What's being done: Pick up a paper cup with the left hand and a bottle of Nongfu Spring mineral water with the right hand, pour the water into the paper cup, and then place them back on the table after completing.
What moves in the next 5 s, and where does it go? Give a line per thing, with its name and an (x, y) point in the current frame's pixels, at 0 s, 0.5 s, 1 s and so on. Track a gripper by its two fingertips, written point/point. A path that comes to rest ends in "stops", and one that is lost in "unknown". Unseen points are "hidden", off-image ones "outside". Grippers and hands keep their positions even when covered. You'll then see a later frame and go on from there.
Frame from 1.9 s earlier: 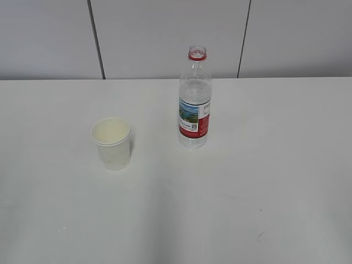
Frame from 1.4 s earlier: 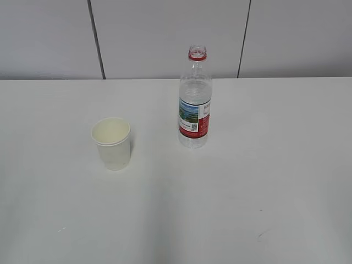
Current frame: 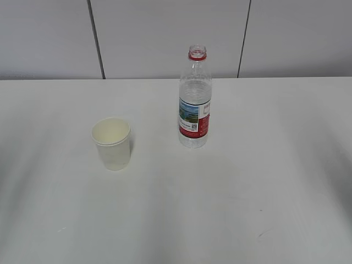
clear water bottle with red label: (195, 101) (195, 101) (195, 101) (195, 101) (195, 101) (195, 101) (195, 101) (195, 101) (193, 100) (193, 99) (183, 84)
robot's left gripper: outside outside/(18, 78) (40, 115)/(66, 119) (68, 156)/(89, 164) (92, 159)/(111, 169) (107, 142)/(126, 150) (110, 143)/(124, 149) (110, 143)/(124, 149) (110, 143)/(124, 149) (111, 138)/(125, 145) (115, 139)/(128, 146)
robot's right gripper: outside (321, 68)/outside (275, 109)/(303, 99) (259, 124)/(285, 113) (250, 131)/(274, 119) (245, 126)/(268, 114) (222, 119)/(240, 105) (192, 120)/(208, 105) (177, 115)/(192, 101) (180, 112)/(191, 101) (178, 101)/(184, 84)

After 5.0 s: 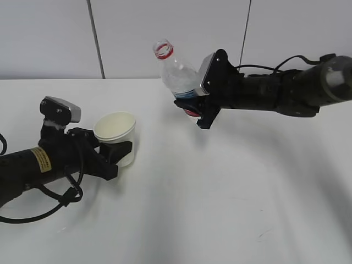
white paper cup: (116, 139) (120, 135) (127, 127) (132, 126) (137, 128) (139, 129) (139, 129) (139, 130) (139, 130) (138, 127) (136, 122)
clear water bottle with red label: (183, 84) (177, 72) (174, 65) (174, 64) (176, 67) (177, 68) (178, 67) (179, 66) (179, 65) (177, 62) (176, 59)
robot's left gripper: (115, 139)/(128, 146) (117, 134)/(131, 141) (128, 122)/(140, 130) (131, 121)/(143, 129) (137, 128)/(148, 136) (137, 128)/(148, 136) (137, 128)/(148, 137) (137, 128)/(148, 137) (136, 129)/(148, 137) (136, 129)/(148, 137) (135, 120)/(147, 128)
robot's right gripper: (178, 101)/(184, 84) (175, 89)/(177, 70) (173, 80)/(173, 60) (176, 72)/(174, 53) (179, 72)/(175, 53) (180, 70)/(174, 51) (182, 68)/(175, 51) (183, 65)/(176, 47) (183, 65)/(176, 47) (184, 65)/(176, 47) (180, 66)/(178, 46)

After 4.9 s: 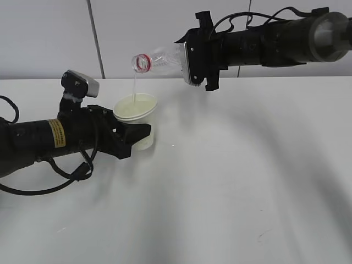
white paper cup: (136, 122) (133, 124) (130, 126) (135, 140) (135, 139) (133, 135) stops
clear water bottle with red label: (175, 58) (179, 61) (185, 65) (207, 79) (209, 88) (206, 92) (205, 94) stops
robot's left gripper: (135, 121)/(147, 129) (126, 113)/(139, 120) (129, 126)/(141, 132) (134, 140)/(145, 148) (134, 138)/(145, 147) (131, 136)/(142, 145) (128, 139)/(143, 150) (118, 138)/(136, 150) (70, 133)/(92, 142) (18, 124)/(46, 126) (16, 119)/(43, 121)
robot's right gripper: (181, 65)/(178, 46) (167, 72)/(175, 58) (176, 78)/(186, 70) (193, 92)/(203, 85) (194, 100)/(205, 93) (191, 105)/(202, 95) (186, 110)/(201, 93) (197, 118)/(212, 101) (239, 104)/(257, 92) (282, 81)/(305, 75) (301, 88)/(326, 81)

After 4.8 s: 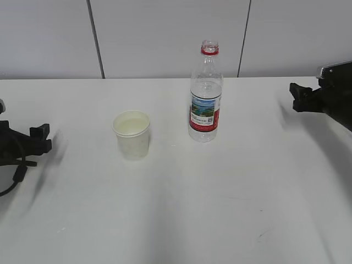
robot's left gripper: (15, 124)/(43, 126) (10, 103)/(39, 105) outside/(27, 103) outside/(14, 111) outside/(3, 109) outside outside outside stops
robot's right gripper: (294, 88)/(319, 81) (319, 82)/(346, 77) (331, 91)/outside (331, 84)/outside (329, 83)/outside outside outside outside outside stops

